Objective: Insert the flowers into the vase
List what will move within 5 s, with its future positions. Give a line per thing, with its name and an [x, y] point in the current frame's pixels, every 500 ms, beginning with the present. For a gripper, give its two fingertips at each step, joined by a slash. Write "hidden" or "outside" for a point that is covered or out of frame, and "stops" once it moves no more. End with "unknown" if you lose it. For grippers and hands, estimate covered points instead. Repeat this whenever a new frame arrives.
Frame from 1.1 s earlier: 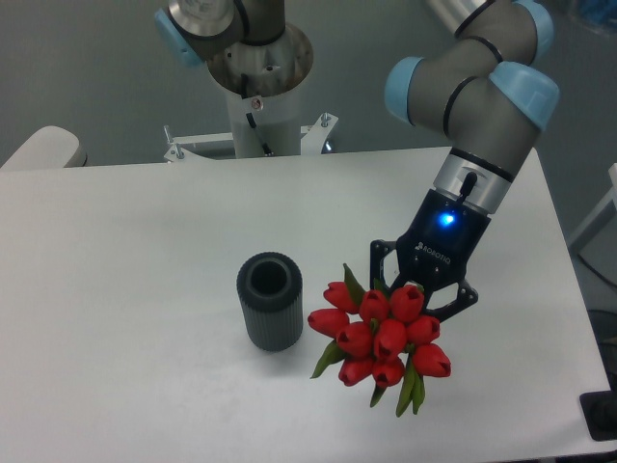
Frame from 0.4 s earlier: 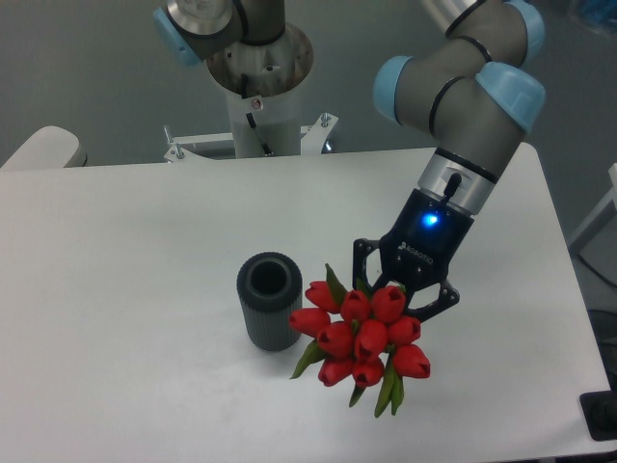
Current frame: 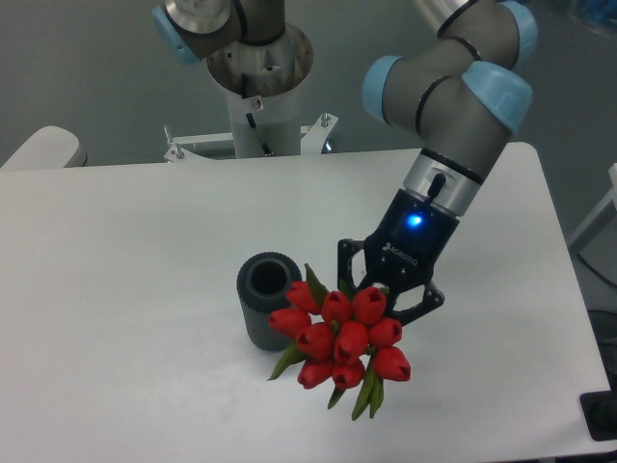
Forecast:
red tulip bouquet: [341, 340] [294, 323] [286, 268] [258, 205] [228, 192] [221, 193] [221, 205] [224, 218] [232, 229] [241, 241] [248, 251]
gripper: [367, 343]/[346, 329] [319, 346]/[299, 331] [302, 310]/[280, 290] [276, 257]/[254, 237] [243, 244]/[224, 225] [237, 243]/[219, 224] [235, 248]/[218, 230] [238, 258]/[223, 242] [248, 264]/[233, 248] [255, 270]/[239, 254] [272, 279]/[234, 239]

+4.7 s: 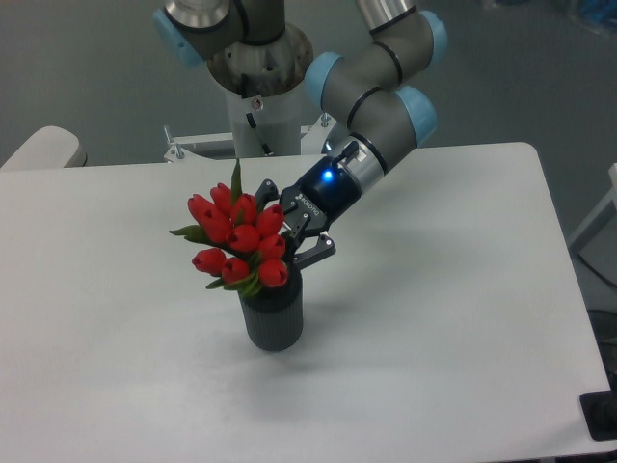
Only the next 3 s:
red tulip bouquet: [243, 248] [252, 253] [250, 259] [249, 266] stops
gripper: [263, 277]/[235, 247] [278, 280]/[237, 237] [287, 281]/[245, 239] [305, 275]/[262, 236] [357, 263]/[309, 232] [469, 235]/[414, 217] [555, 192]/[493, 183]

